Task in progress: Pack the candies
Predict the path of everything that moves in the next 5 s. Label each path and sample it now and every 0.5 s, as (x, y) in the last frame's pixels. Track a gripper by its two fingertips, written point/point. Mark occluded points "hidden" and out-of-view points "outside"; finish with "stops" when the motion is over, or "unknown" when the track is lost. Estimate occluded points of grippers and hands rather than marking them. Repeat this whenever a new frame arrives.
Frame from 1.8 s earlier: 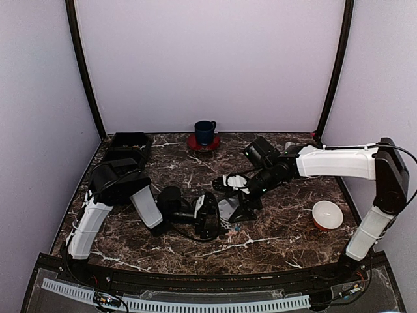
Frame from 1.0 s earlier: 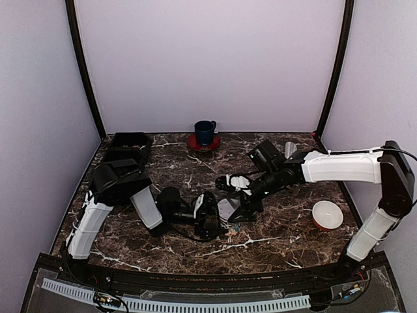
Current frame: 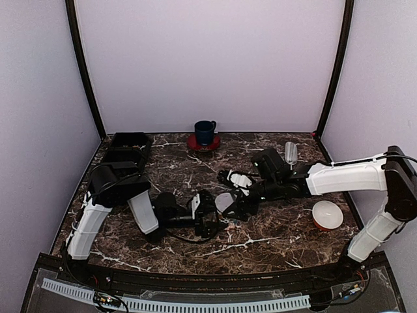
clear candy jar: (226, 213) (224, 209) (225, 214) (227, 225) (227, 230) (227, 230) (227, 230) (227, 230) (227, 230) (226, 229) (225, 225)
silver jar lid: (227, 203) (225, 199) (226, 204) (227, 215) (227, 220) (227, 220) (227, 220) (227, 220) (227, 219) (227, 218) (226, 214)
robot's left gripper: (221, 206)/(225, 224) (219, 203)/(226, 220) (218, 203)/(225, 221) (226, 218)/(222, 238) (228, 222)/(221, 242) (228, 223)/(221, 242) (228, 222)/(221, 242) (228, 221)/(221, 240) (227, 220)/(221, 239) (227, 220)/(221, 239) (222, 216)/(221, 235)
robot's right gripper: (224, 213)/(232, 194) (218, 209)/(234, 192) (226, 203)/(239, 180) (233, 209)/(227, 180) (237, 226)/(224, 202) (234, 228)/(221, 205) (234, 233)/(220, 209) (230, 231)/(220, 211) (231, 233)/(221, 209) (231, 231)/(222, 210) (227, 227)/(225, 204)

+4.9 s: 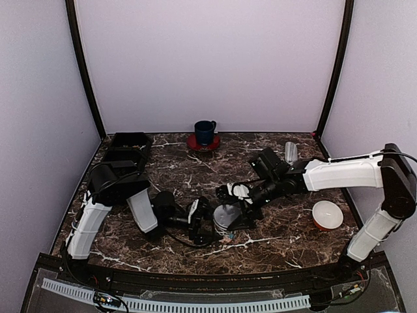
clear candy jar: (225, 227) (224, 215) (222, 210) (220, 208) (222, 219) (223, 230) (223, 231) (223, 231) (223, 231) (223, 231) (222, 222)
silver jar lid: (226, 216) (225, 204) (223, 198) (221, 197) (223, 208) (224, 219) (224, 221) (224, 221) (224, 221) (224, 221) (222, 211)
robot's left gripper: (223, 216)/(221, 236) (219, 208)/(224, 226) (216, 201)/(224, 219) (213, 200)/(222, 218) (217, 209)/(220, 229) (223, 223)/(216, 242) (224, 226)/(216, 244) (224, 226)/(216, 244) (224, 226)/(216, 244) (224, 225)/(217, 243) (219, 214)/(220, 233)
robot's right gripper: (229, 228)/(224, 206) (220, 217)/(228, 197) (216, 205)/(234, 191) (214, 207)/(232, 190) (234, 215)/(239, 187) (237, 229)/(226, 201) (233, 233)/(220, 208) (230, 233)/(217, 209) (230, 234)/(217, 209) (229, 234)/(218, 212) (222, 225)/(222, 203)

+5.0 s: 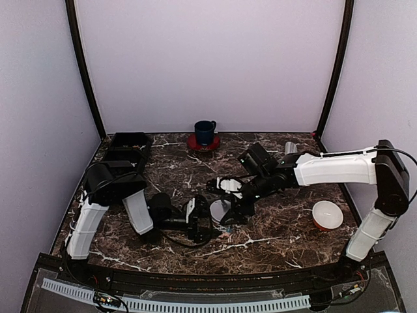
clear candy jar: (222, 221) (219, 213) (219, 214) (222, 227) (224, 234) (223, 235) (223, 235) (223, 235) (222, 228) (219, 213) (216, 195)
silver jar lid: (222, 211) (220, 202) (220, 204) (223, 217) (224, 225) (224, 225) (223, 226) (223, 226) (222, 218) (220, 203) (217, 186)
robot's left gripper: (218, 212)/(220, 231) (212, 202)/(221, 220) (213, 203)/(221, 222) (222, 222)/(217, 243) (224, 228)/(215, 248) (224, 229)/(214, 248) (224, 228)/(214, 248) (224, 228)/(215, 247) (220, 220)/(217, 241) (215, 205)/(221, 227) (209, 190)/(224, 207)
robot's right gripper: (221, 224)/(222, 202) (211, 210)/(225, 192) (219, 210)/(232, 189) (238, 228)/(232, 199) (237, 238)/(224, 212) (231, 238)/(217, 212) (229, 239)/(216, 215) (228, 238)/(217, 216) (223, 232)/(220, 209) (220, 216)/(227, 192) (243, 185)/(263, 168)

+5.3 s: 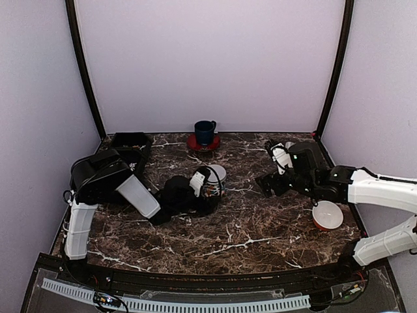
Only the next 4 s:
clear candy jar: (214, 183) (199, 168) (195, 164) stops
silver jar lid: (215, 173) (199, 158) (194, 154) stops
robot's left gripper: (200, 184)/(219, 197) (176, 178)/(198, 184) (163, 176)/(186, 177) (168, 157)/(193, 162) (122, 148)/(148, 150) (87, 152)/(111, 149) (87, 164)/(110, 163) (87, 169)/(109, 171) (83, 171)/(106, 172)
robot's right gripper: (257, 179)/(280, 166) (258, 182)/(281, 170) (260, 183)/(283, 171) (278, 170)/(304, 165) (309, 153)/(334, 155) (328, 146)/(353, 151) (335, 150)/(359, 154) (339, 155)/(362, 157) (340, 155)/(364, 157)

